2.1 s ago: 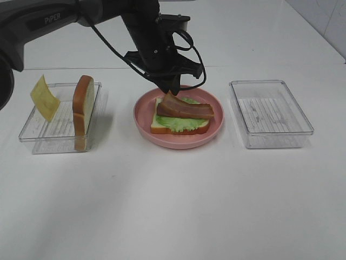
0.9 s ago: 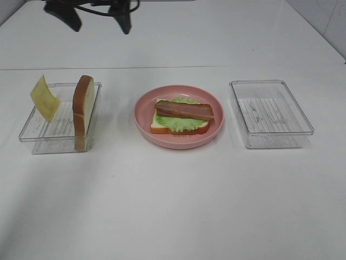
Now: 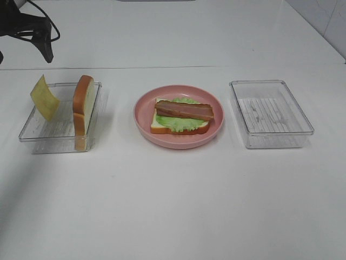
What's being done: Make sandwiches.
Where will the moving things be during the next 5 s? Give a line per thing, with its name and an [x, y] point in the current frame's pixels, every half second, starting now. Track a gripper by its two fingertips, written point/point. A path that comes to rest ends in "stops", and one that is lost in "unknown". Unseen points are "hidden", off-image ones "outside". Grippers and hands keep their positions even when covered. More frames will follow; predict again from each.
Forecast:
yellow cheese slice: [45, 99] [45, 99] [45, 99] [45, 99] [45, 99] [43, 92] [46, 51] [97, 16] [172, 42] [201, 86] [196, 102]
black robot gripper: [0, 66]/[49, 62] [10, 78]/[49, 76] [20, 90]/[48, 89] [27, 97]/[46, 97] [31, 96]/[43, 96] [35, 88]/[37, 88] [36, 45]/[39, 46] [85, 7]/[88, 8] [165, 38]/[167, 39] [195, 83]/[198, 84] [190, 99]/[192, 100]

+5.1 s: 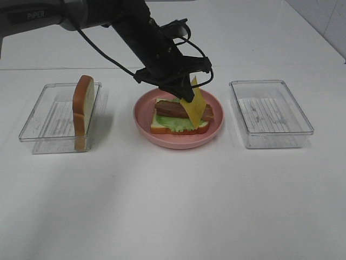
yellow cheese slice: [194, 104] [190, 101] [185, 104] [181, 108] [178, 110] stops
white bread slice: [83, 112] [83, 112] [83, 112] [83, 112] [83, 112] [83, 112] [83, 112] [83, 112] [83, 112] [81, 113] [77, 94]
black robot gripper: [188, 100]/[190, 101] [181, 98]/[184, 99] [169, 94]/[186, 97] [157, 90]/[189, 95] [148, 73]/[191, 78] [119, 46]/[169, 51] [61, 52]/[116, 60] [33, 88]/[87, 89] [50, 107]/[100, 109] [56, 113]/[90, 115] [57, 93]/[82, 96]

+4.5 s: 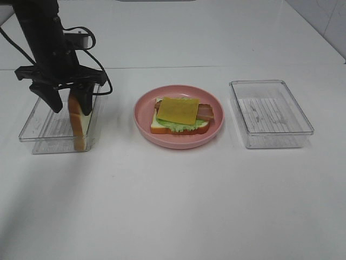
white bread slice: [81, 113] [77, 93] [74, 73] [83, 62] [129, 72] [175, 82] [187, 91] [183, 96] [178, 98] [175, 102] [175, 102]
black robot gripper: [57, 113]/[87, 115] [57, 91]/[82, 95] [56, 70]/[76, 74] [67, 58]/[84, 62] [112, 70]/[129, 71] [156, 82]/[173, 80] [168, 92]/[185, 89] [161, 99]/[188, 90] [146, 96]/[184, 82] [106, 72]/[147, 65] [27, 37]/[72, 37]

